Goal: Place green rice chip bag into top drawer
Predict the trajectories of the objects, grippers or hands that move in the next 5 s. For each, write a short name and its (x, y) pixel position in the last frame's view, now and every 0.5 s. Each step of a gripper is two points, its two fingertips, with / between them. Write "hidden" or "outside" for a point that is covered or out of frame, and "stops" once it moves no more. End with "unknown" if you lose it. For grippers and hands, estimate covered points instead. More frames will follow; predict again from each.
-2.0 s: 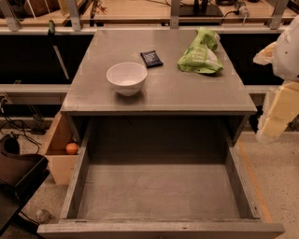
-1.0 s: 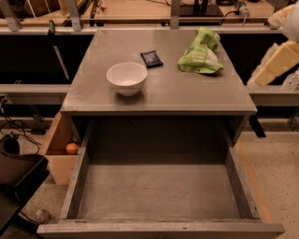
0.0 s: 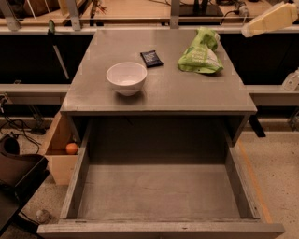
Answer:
robot gripper with yellow fingers: (244, 33)/(246, 28) (236, 32)/(238, 28) (210, 26)/(212, 22) (187, 23)/(189, 20) (182, 30)/(184, 26) (183, 39)/(186, 35) (188, 49)/(190, 43) (186, 52)/(190, 44) (186, 53)/(190, 46) (187, 53)/(190, 47) (187, 53)/(189, 48)

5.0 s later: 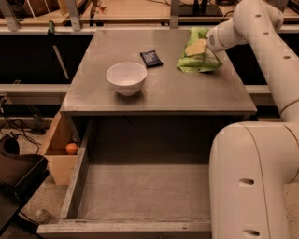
green rice chip bag: (199, 52) (199, 52) (199, 52) (216, 39) (234, 25) (256, 16) (277, 22) (277, 55) (262, 98) (242, 134) (235, 160)
robot gripper with yellow fingers: (187, 53)/(189, 48) (187, 53)/(189, 48) (187, 53)/(189, 48) (206, 35)/(209, 30) (226, 17)/(228, 13) (251, 5)/(253, 1) (277, 8)/(277, 4) (273, 50)/(274, 43) (256, 98)/(258, 89) (242, 133)/(240, 122) (239, 159)/(235, 146)

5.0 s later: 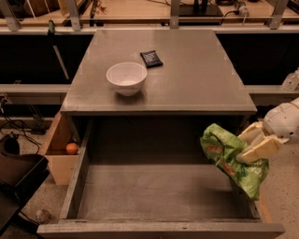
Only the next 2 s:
green rice chip bag: (235, 160) (226, 158) (217, 156) (211, 155) (210, 155)
robot gripper with yellow fingers: (239, 159)/(235, 146) (229, 158)/(225, 145) (218, 157)/(215, 144) (211, 156)/(208, 143) (210, 155)/(207, 143)

